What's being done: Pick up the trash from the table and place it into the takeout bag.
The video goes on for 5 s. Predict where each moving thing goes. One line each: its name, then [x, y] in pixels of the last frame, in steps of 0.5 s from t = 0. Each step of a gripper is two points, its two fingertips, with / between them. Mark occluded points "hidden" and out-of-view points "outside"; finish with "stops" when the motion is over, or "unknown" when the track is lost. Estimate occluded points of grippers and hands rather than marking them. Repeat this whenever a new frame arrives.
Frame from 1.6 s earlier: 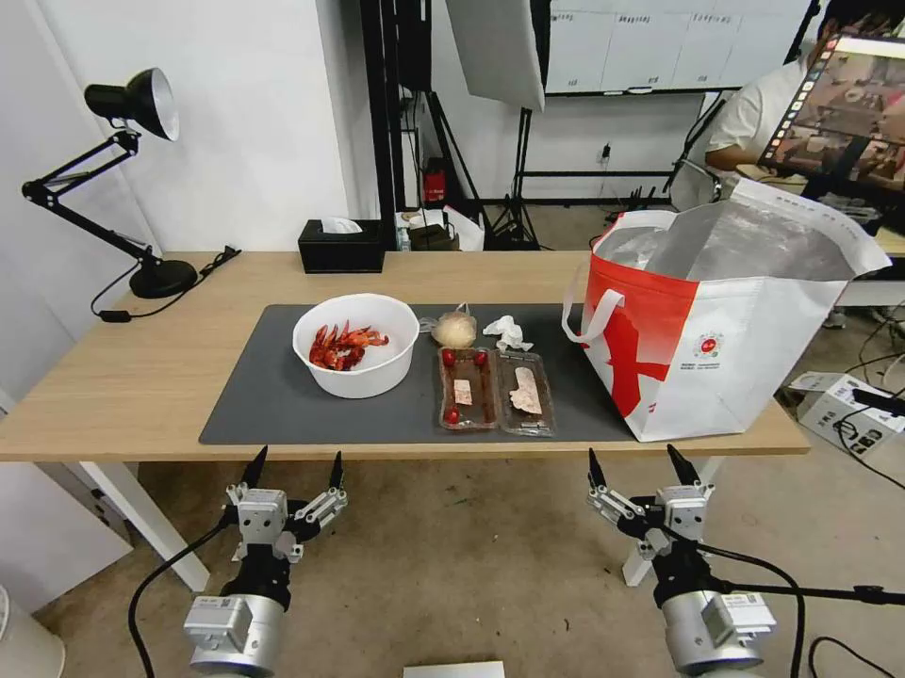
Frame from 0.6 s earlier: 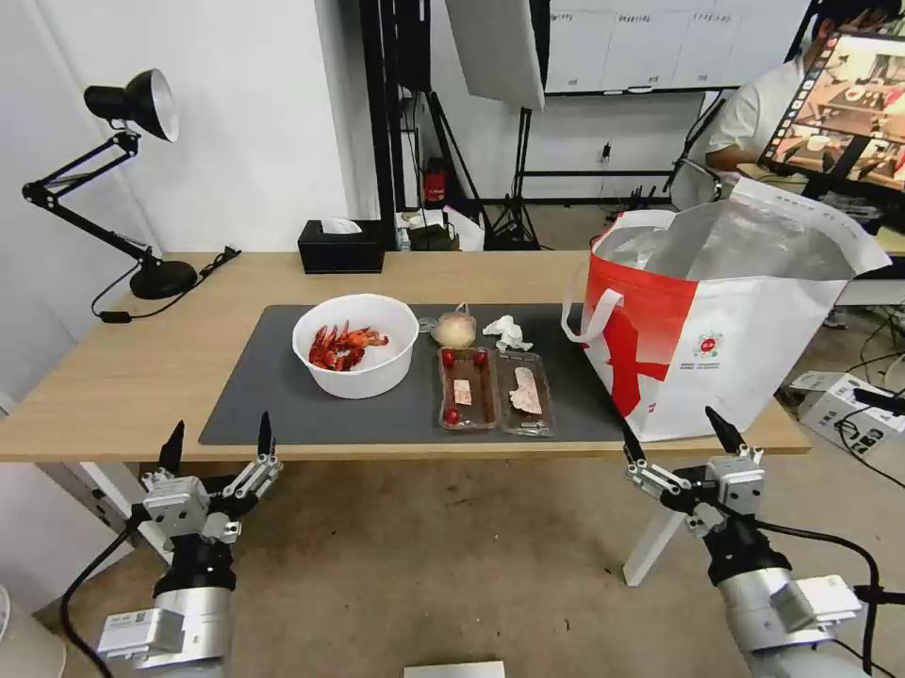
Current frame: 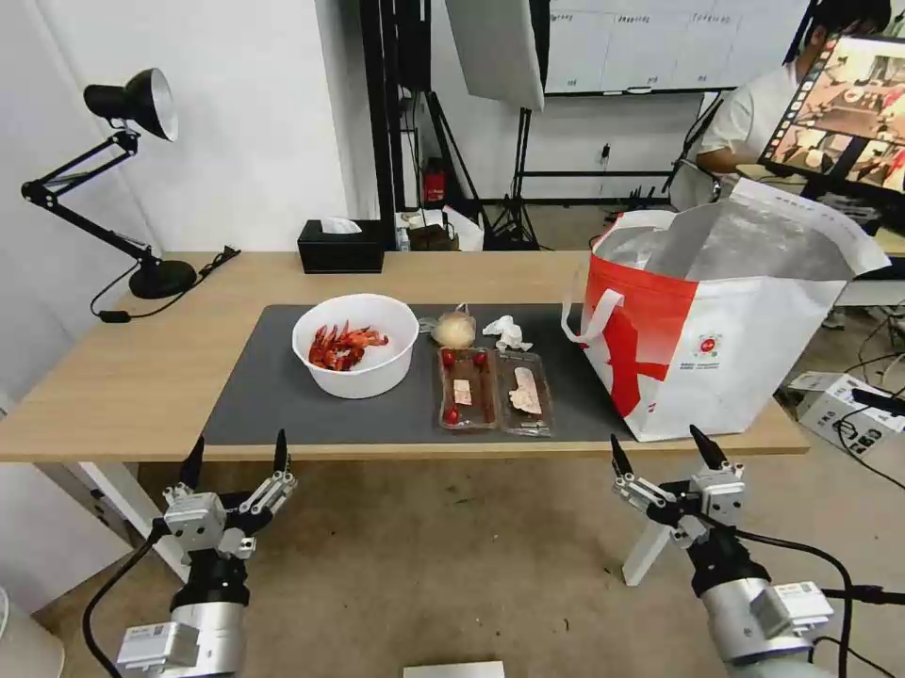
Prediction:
robot's left gripper: [200, 444]/[284, 434] [207, 449]/[290, 441] [229, 443]/[310, 445] [249, 457]/[323, 457] [254, 466]/[324, 465] stops
robot's right gripper: [693, 431]/[614, 440] [679, 441]/[604, 444] [606, 441]/[578, 404] [539, 442]/[528, 396] [513, 442]/[504, 393] [510, 444]/[503, 394] [512, 441]/[505, 391] [522, 439]/[515, 390] [518, 436]/[511, 387] [519, 432]/[512, 383] [542, 406]/[533, 358]

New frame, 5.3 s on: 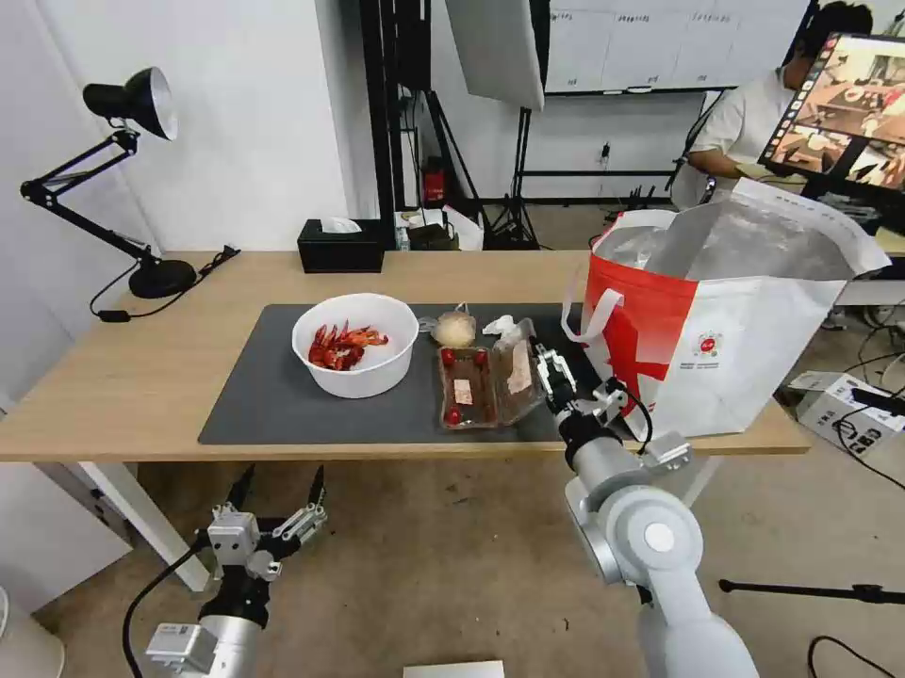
clear plastic clamshell container: [491, 381] [476, 385] stops
robot's left gripper: [252, 470]/[323, 469] [243, 473]/[316, 471] [235, 471]/[309, 469] [234, 462]/[308, 462] [253, 447]/[321, 449] [269, 448]/[333, 452] [276, 441]/[336, 438] [313, 428]/[365, 423] [385, 417]/[419, 404] [374, 407]/[402, 386] [390, 403]/[419, 381]
robot's right gripper: [544, 388]/[531, 341] [495, 382]/[479, 337] [464, 389]/[444, 345] [512, 308]/[464, 309] [465, 329]/[457, 333] [453, 345]/[453, 345] [461, 352]/[461, 352] [467, 349]/[467, 349] [483, 347]/[483, 347] [453, 347]/[452, 347] [463, 346]/[463, 346]

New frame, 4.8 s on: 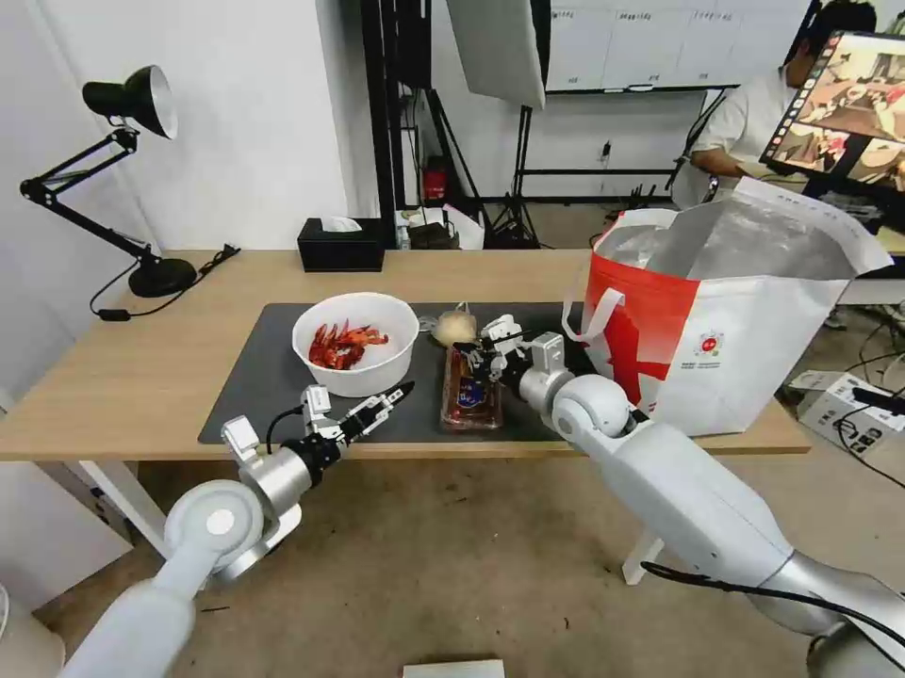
clear plastic clamshell container: [471, 387] [471, 387] [471, 387] [471, 387] [471, 387] [471, 387] [477, 387] [483, 388] [479, 375] [456, 345] [420, 262]
robot's left gripper: [383, 405]/[412, 384] [398, 403]/[428, 382] [416, 407]/[450, 386] [427, 404]/[461, 384] [434, 410]/[468, 392] [443, 412]/[477, 393] [455, 406]/[477, 395] [467, 409]/[470, 407] [462, 401]/[462, 401] [443, 376]/[443, 376] [396, 319]/[396, 319]
robot's right gripper: [456, 346]/[455, 346] [472, 347]/[472, 347] [477, 349]/[477, 350] [478, 350]/[478, 350] [480, 351]/[480, 351] [477, 352]/[477, 352] [478, 351]/[478, 352] [483, 350]/[483, 350] [486, 321]/[486, 321] [540, 292]/[523, 295] [591, 346]/[545, 356]

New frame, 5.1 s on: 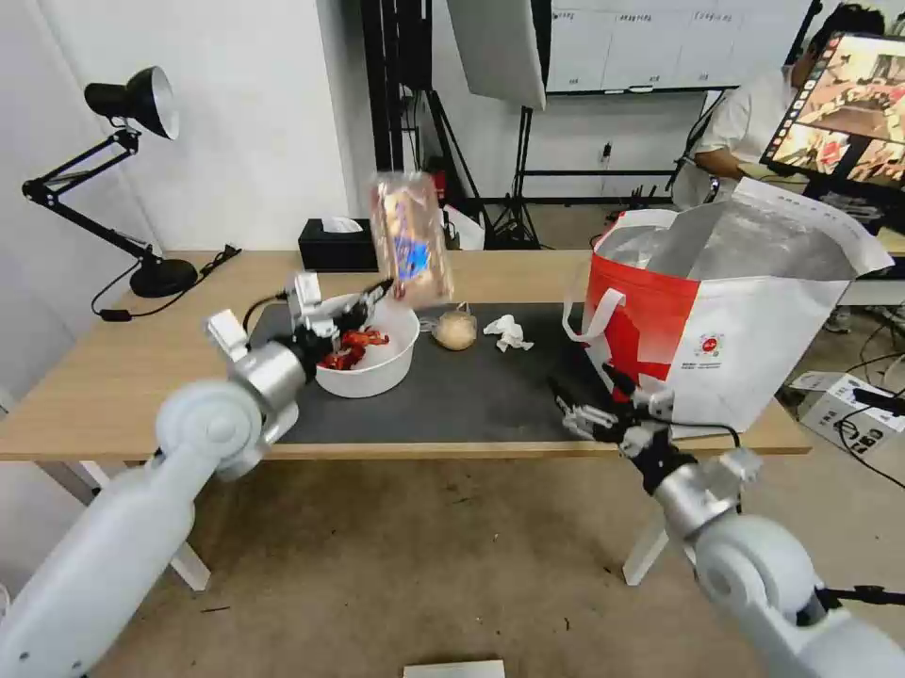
clear plastic clamshell container: [412, 239] [492, 139] [597, 94] [695, 153] [727, 180] [737, 188] hidden hidden hidden hidden hidden
robot's left gripper: [391, 290]/[391, 290] [466, 188]/[466, 188] [589, 143]/[590, 143] [668, 207]/[668, 207] [686, 224]/[687, 225] [681, 230]/[698, 235] [631, 203]/[690, 214] [457, 234]/[519, 249] [346, 304]/[408, 320] [290, 397]/[357, 410] [275, 454]/[343, 464]
robot's right gripper: [600, 363]/[549, 376] [640, 417]/[577, 436] [658, 459]/[591, 475] [664, 468]/[597, 484] [661, 469]/[595, 485] [660, 472]/[593, 487] [662, 471]/[594, 485] [662, 454]/[593, 469] [654, 452]/[585, 469] [649, 456]/[580, 471] [630, 472]/[565, 487]

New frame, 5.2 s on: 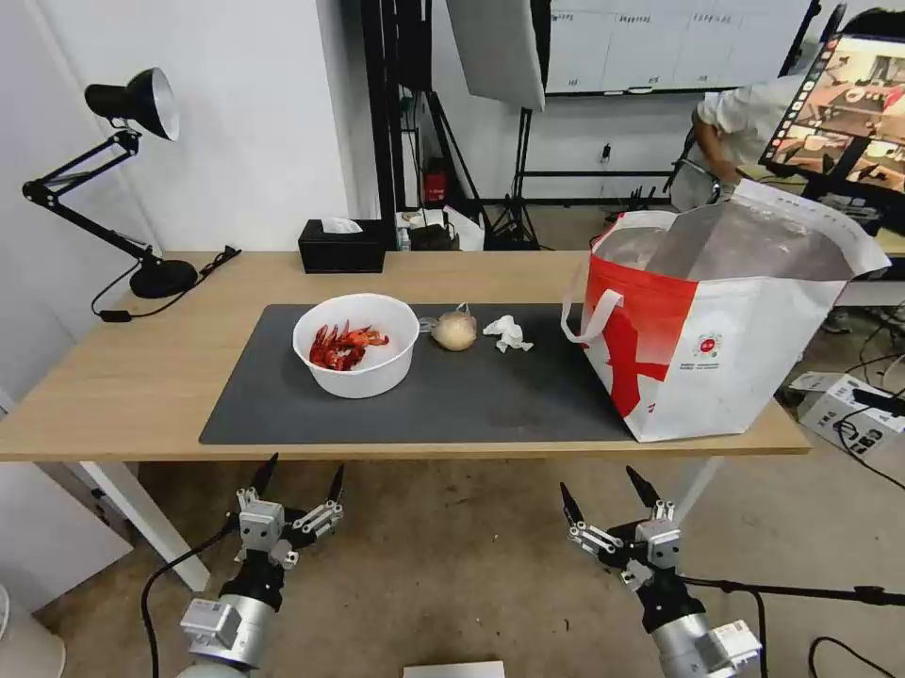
robot's left gripper: [275, 459]/[343, 468] [282, 462]/[349, 471] [288, 457]/[355, 468] [287, 456]/[353, 465] [284, 461]/[348, 466] [284, 464]/[347, 469] [291, 468]/[353, 473] [293, 466]/[356, 471] [290, 467]/[354, 473] [290, 467]/[353, 473] [297, 468]/[360, 474]
robot's right gripper: [629, 472]/[563, 487] [623, 473]/[559, 489] [586, 430]/[523, 454] [540, 381]/[481, 400] [536, 348]/[479, 354] [540, 344]/[485, 342] [537, 326]/[484, 325] [539, 312]/[488, 311] [550, 318]/[502, 319] [541, 326]/[494, 330] [536, 329]/[496, 332]

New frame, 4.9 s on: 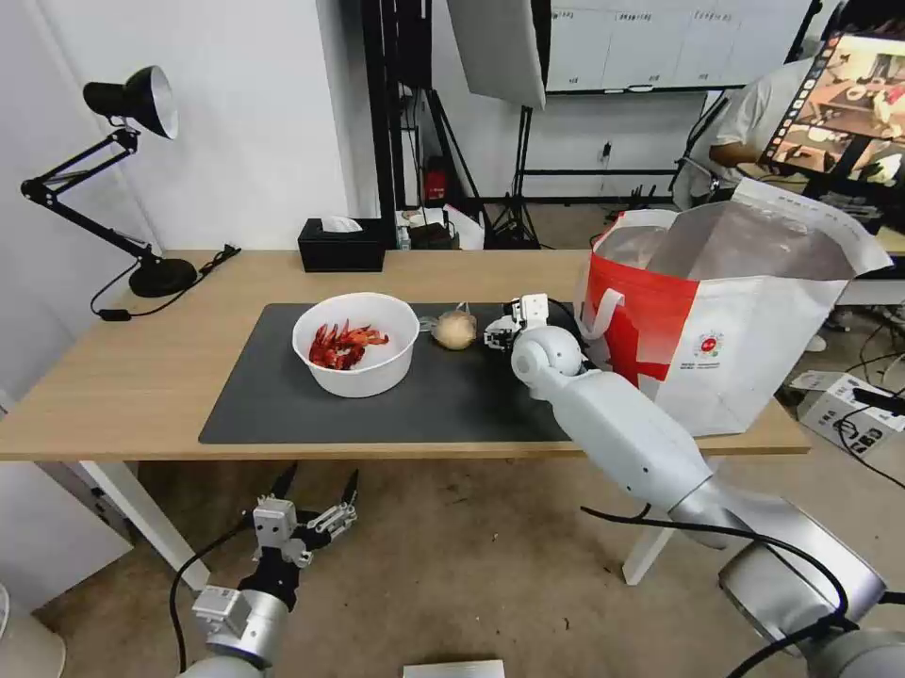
crumpled white tissue: [508, 333] [511, 332] [541, 280] [572, 229] [655, 176] [717, 187] hidden hidden hidden hidden hidden
robot's left gripper: [295, 467]/[357, 473] [302, 467]/[364, 473] [307, 465]/[368, 473] [303, 463]/[364, 469] [310, 465]/[371, 471] [319, 461]/[379, 468] [321, 460]/[382, 467] [310, 455]/[372, 461] [306, 457]/[370, 465] [301, 462]/[366, 469] [299, 464]/[363, 471]
robot's right gripper: [538, 328]/[493, 332] [526, 329]/[507, 330] [529, 299]/[529, 299] [542, 250]/[542, 250] [643, 172]/[643, 172] [738, 208]/[717, 212] [757, 218]/[690, 228] [685, 227]/[609, 240] [639, 360]/[570, 386] [637, 425]/[571, 444] [625, 457]/[562, 473]

